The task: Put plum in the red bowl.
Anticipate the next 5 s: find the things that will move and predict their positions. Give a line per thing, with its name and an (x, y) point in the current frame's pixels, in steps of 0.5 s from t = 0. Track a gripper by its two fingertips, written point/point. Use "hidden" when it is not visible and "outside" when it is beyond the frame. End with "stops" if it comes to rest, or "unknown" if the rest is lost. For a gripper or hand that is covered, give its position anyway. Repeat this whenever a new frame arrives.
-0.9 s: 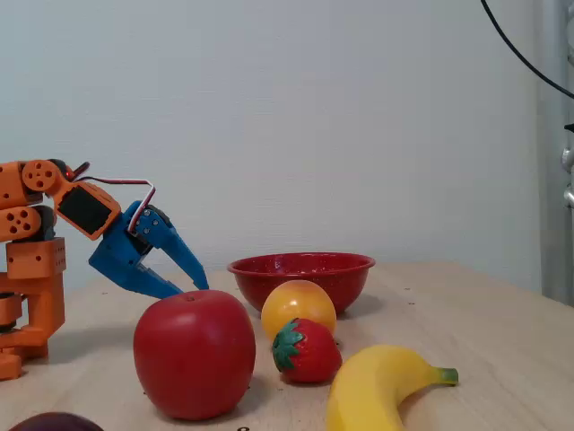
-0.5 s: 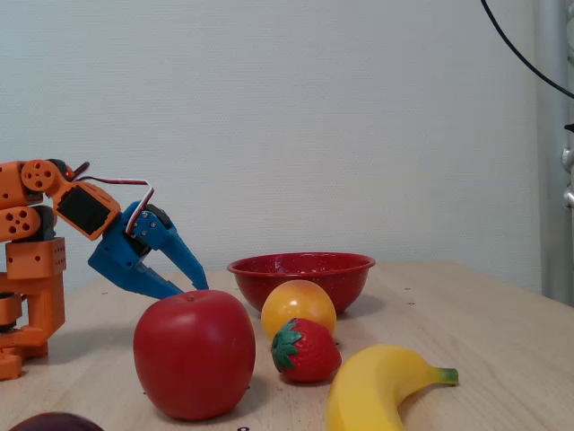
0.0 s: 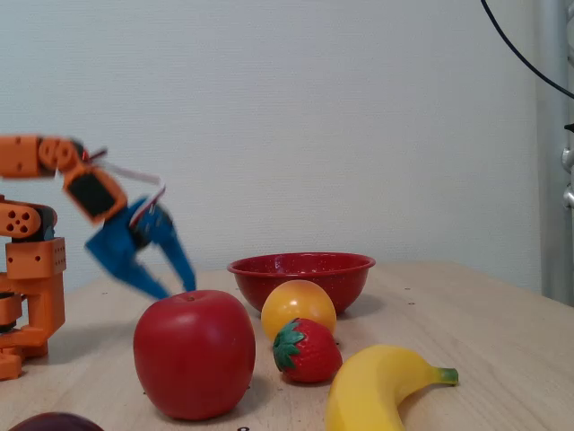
blue gripper: (176, 304)/(192, 292) (175, 227)/(184, 221) (158, 190)/(170, 182) (60, 228)/(76, 220) (6, 336)/(61, 326) (0, 406)/(145, 342) (0, 429)/(187, 372) (0, 429)/(222, 387) (0, 429)/(222, 405) (0, 429)/(218, 429) (0, 429)/(213, 429)

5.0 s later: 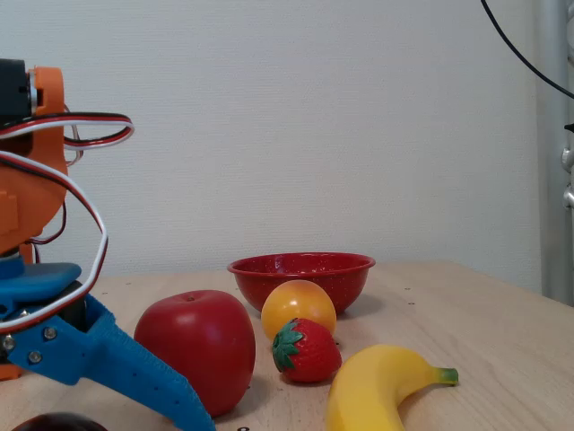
dark purple plum: (56, 429) (55, 429) (65, 407) (124, 284) (242, 156) (263, 129) (268, 172) (292, 241) (300, 275) (312, 278) (318, 280)
blue gripper: (0, 429)/(213, 429) (0, 429)/(172, 429) (11, 412)/(149, 408) (66, 319)/(210, 292) (205, 193)/(298, 158) (242, 159)/(298, 126) (248, 196)/(297, 170) (272, 261)/(318, 241) (266, 277)/(328, 242) (257, 222)/(286, 205) (238, 213)/(246, 205)

